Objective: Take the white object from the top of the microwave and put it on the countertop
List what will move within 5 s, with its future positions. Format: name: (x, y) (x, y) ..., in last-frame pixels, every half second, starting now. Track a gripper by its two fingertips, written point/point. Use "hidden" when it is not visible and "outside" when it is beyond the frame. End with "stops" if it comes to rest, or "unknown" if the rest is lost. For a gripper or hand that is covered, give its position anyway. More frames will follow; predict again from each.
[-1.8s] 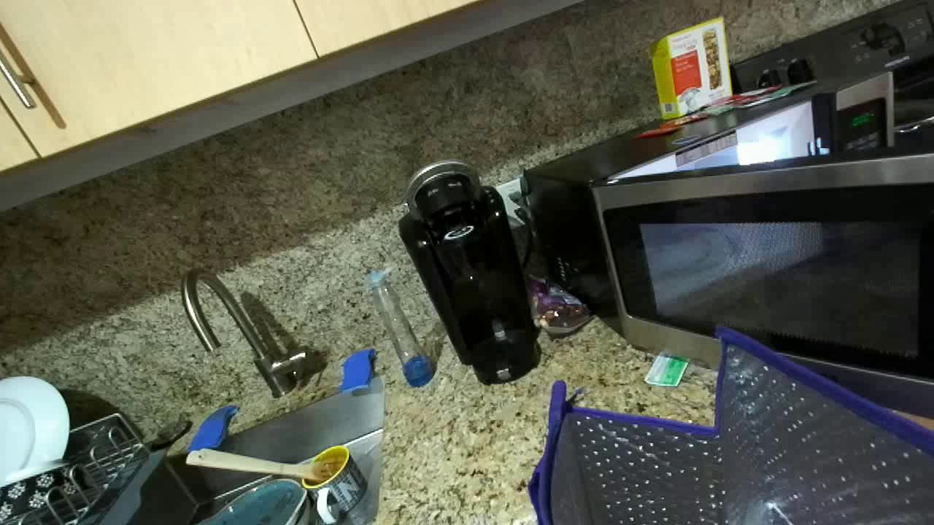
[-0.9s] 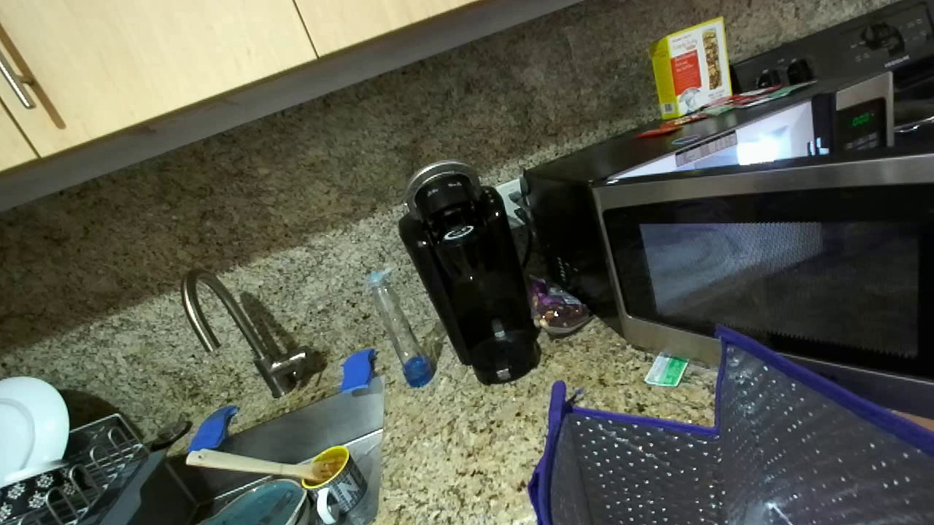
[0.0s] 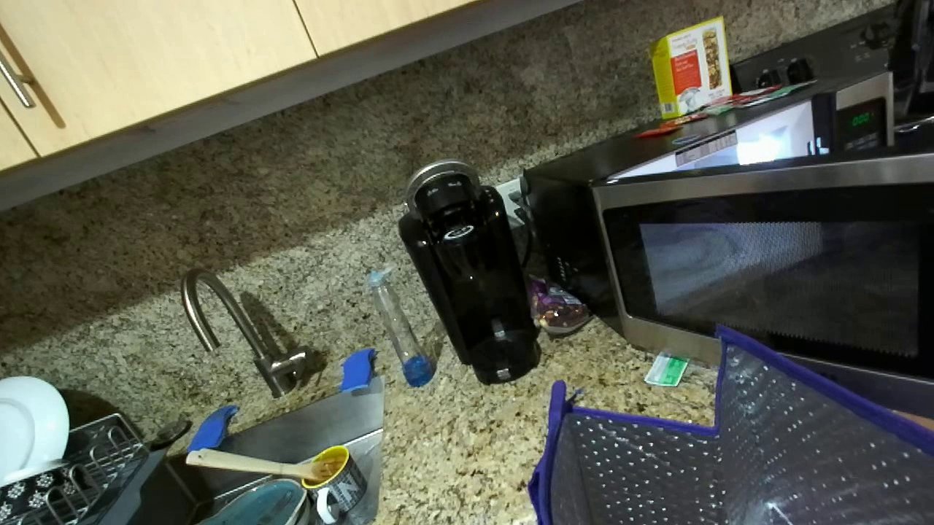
gripper: (901, 71)/(918, 113) (808, 104)/(850, 138) (726, 79)/(781, 104) (715, 90)/(768, 114) (701, 114)/(745, 140) (690, 124)/(728, 149) (686, 140)/(722, 163) (690, 140)/(720, 160) (690, 139)/(703, 149) (695, 140)/(698, 142) (696, 132)/(699, 135)

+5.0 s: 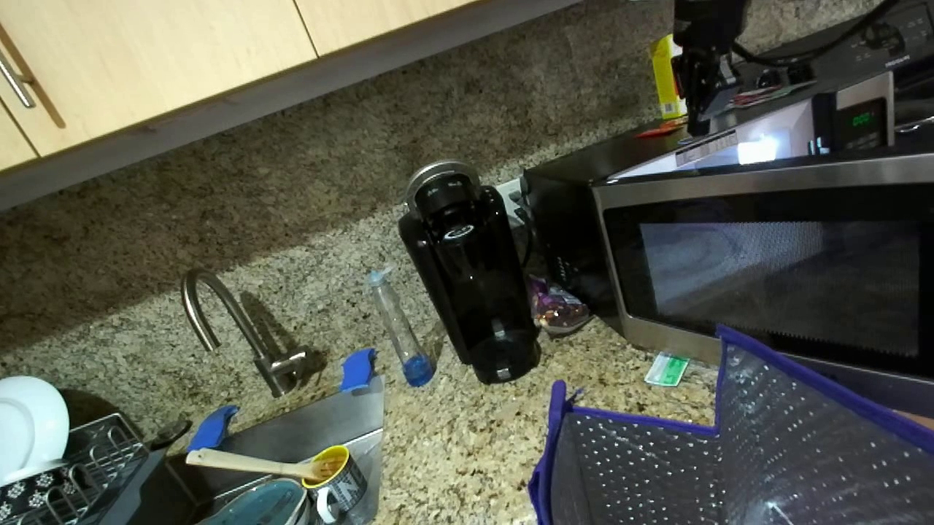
gripper: (696, 132)/(699, 135) (719, 73)/(723, 76) (720, 84)/(739, 101) (701, 114)/(728, 142) (694, 135)/(718, 163) (678, 141)/(698, 167) (676, 142)/(685, 155) (678, 142)/(686, 152) (681, 143)/(688, 150) (723, 146)/(725, 148) (747, 152)/(750, 155)

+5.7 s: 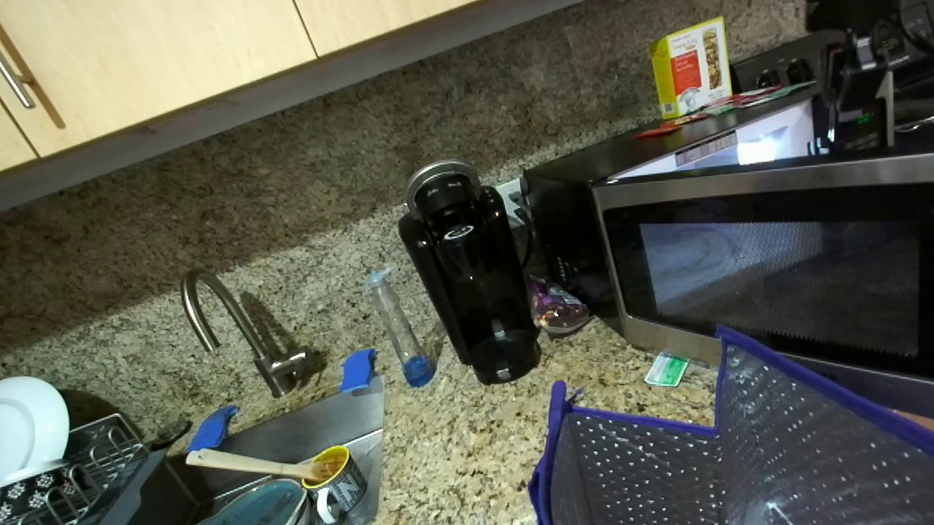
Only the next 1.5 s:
gripper: (842, 138)/(844, 140) (915, 156)/(916, 158) (883, 196)/(882, 198) (885, 199)/(874, 212)

